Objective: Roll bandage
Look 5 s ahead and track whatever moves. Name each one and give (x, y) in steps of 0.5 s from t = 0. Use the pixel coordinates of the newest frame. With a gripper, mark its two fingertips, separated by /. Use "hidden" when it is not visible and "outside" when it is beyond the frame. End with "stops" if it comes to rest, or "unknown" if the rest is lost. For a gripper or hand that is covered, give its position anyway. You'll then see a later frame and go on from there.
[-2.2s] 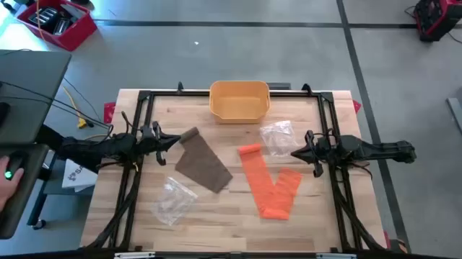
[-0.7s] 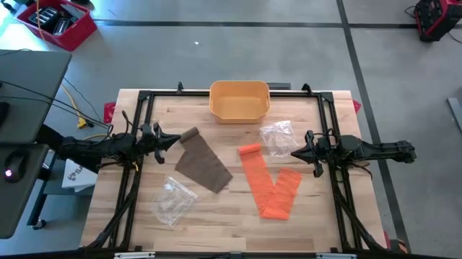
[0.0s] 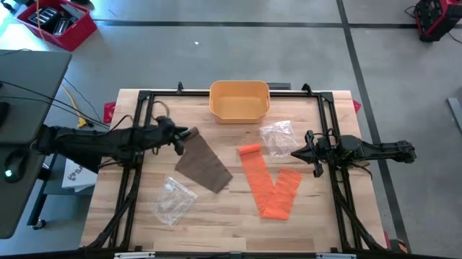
brown bandage: (203, 163) (203, 163) (203, 163) (203, 163) (203, 163) (203, 163) (202, 163) (202, 163) (205, 137) (207, 112) (216, 121)
robot's left gripper: (187, 129)/(191, 133) (177, 146)/(184, 145) (175, 141)/(182, 138) (178, 140)/(184, 138) (178, 141)/(185, 139) (177, 141)/(184, 139) (178, 139)/(183, 137) (180, 138)/(183, 136) (192, 119)/(192, 119) (199, 100)/(199, 100) (203, 114)/(203, 114)

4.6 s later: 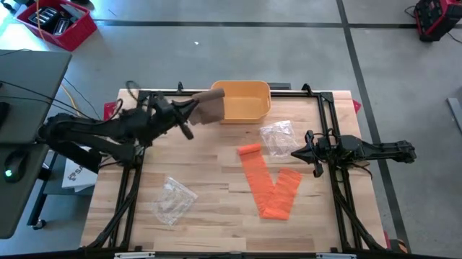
brown bandage: (208, 106) (215, 130) (219, 146) (224, 148) (228, 150) (233, 153) (246, 164) (248, 169) (233, 165) (218, 160) (212, 159)
robot's left gripper: (198, 101)/(198, 101) (207, 118)/(207, 118) (209, 127)/(209, 127) (213, 132)/(213, 132) (220, 129)/(220, 129) (230, 149)/(230, 149) (238, 174)/(238, 174) (234, 113)/(234, 113) (200, 133)/(200, 133) (176, 118)/(176, 118) (173, 120)/(173, 120)
robot's right gripper: (290, 154)/(290, 154) (291, 154)/(291, 154) (291, 154)/(291, 154) (291, 154)/(291, 154) (292, 144)/(292, 144) (287, 158)/(287, 158) (293, 176)/(293, 176) (281, 164)/(281, 164) (279, 170)/(279, 170) (252, 181)/(252, 181) (236, 186)/(236, 186)

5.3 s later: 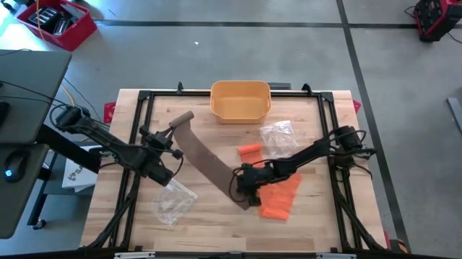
brown bandage: (212, 161) (214, 167) (220, 172) stops
robot's left gripper: (176, 126)/(176, 126) (180, 130)/(180, 130) (189, 140)/(189, 140) (194, 148)/(194, 148) (197, 149)/(197, 149) (192, 148)/(192, 148) (193, 146)/(193, 146) (195, 147)/(195, 147) (195, 148)/(195, 148) (196, 149)/(196, 149) (197, 145)/(198, 152)
robot's right gripper: (241, 194)/(241, 194) (239, 183)/(239, 183) (237, 163)/(236, 159) (226, 156)/(224, 148) (230, 151)/(227, 143) (226, 149)/(223, 140) (221, 150)/(220, 141) (219, 149)/(218, 141) (218, 148)/(218, 140) (217, 146)/(217, 141) (217, 146)/(216, 144)

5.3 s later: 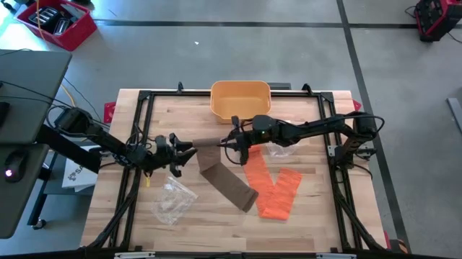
brown bandage: (222, 174) (222, 173) (222, 171) (220, 164) (219, 165) (218, 165) (214, 164) (210, 162) (215, 163) (240, 165) (238, 171)
robot's left gripper: (197, 143)/(197, 149) (199, 140)/(199, 142) (197, 137)/(197, 137) (189, 127)/(189, 128) (188, 128)/(189, 128) (189, 134)/(189, 134) (183, 130)/(184, 130) (182, 130)/(182, 130) (192, 142)/(192, 142) (207, 176)/(207, 176) (210, 227)/(210, 227)
robot's right gripper: (217, 145)/(217, 144) (217, 145)/(217, 144) (220, 147)/(218, 140) (237, 164)/(232, 156) (258, 197)/(251, 190) (259, 210)/(253, 202) (249, 208)/(245, 203) (245, 202)/(242, 199) (248, 188)/(248, 188) (279, 131)/(279, 131) (250, 101)/(250, 101)

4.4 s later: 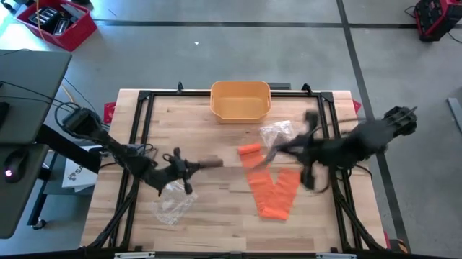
brown bandage: (239, 166) (243, 163) (217, 202) (205, 231) (214, 222) (216, 193) (213, 181) (211, 182) (216, 182) (231, 174) (213, 194)
robot's left gripper: (204, 168)/(205, 168) (213, 219)/(213, 219) (189, 242)/(189, 242) (187, 243)/(187, 243) (201, 215)/(201, 216) (200, 157)/(200, 157) (195, 148)/(196, 148) (196, 155)/(196, 155) (198, 168)/(198, 168) (208, 203)/(208, 203) (198, 227)/(198, 227)
robot's right gripper: (273, 147)/(273, 147) (257, 96)/(257, 96) (220, 156)/(220, 156) (230, 193)/(229, 186) (263, 219)/(261, 211) (260, 223)/(258, 216) (240, 222)/(237, 216) (233, 215)/(232, 215) (241, 192)/(241, 192) (256, 125)/(256, 125) (222, 154)/(222, 154)

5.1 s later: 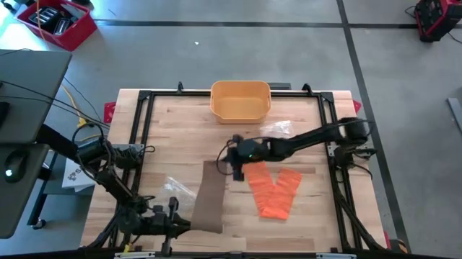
brown bandage: (210, 198) (213, 201) (227, 193) (216, 182) (211, 176) (210, 177) (215, 185) (220, 186) (212, 199) (206, 209) (215, 208)
robot's left gripper: (196, 225)/(196, 225) (204, 205)/(204, 205) (219, 196)/(219, 196) (206, 164)/(207, 164) (197, 153)/(197, 153) (199, 157)/(199, 157) (196, 177)/(196, 177) (206, 208)/(206, 208) (198, 215)/(198, 215) (195, 212)/(195, 212) (204, 204)/(204, 204)
robot's right gripper: (221, 162)/(221, 162) (240, 187)/(239, 179) (262, 224)/(259, 215) (246, 218)/(243, 209) (227, 212)/(223, 204) (221, 206)/(221, 205) (235, 205)/(235, 205) (231, 156)/(231, 156) (218, 178)/(218, 178) (237, 187)/(236, 180) (249, 213)/(248, 206)

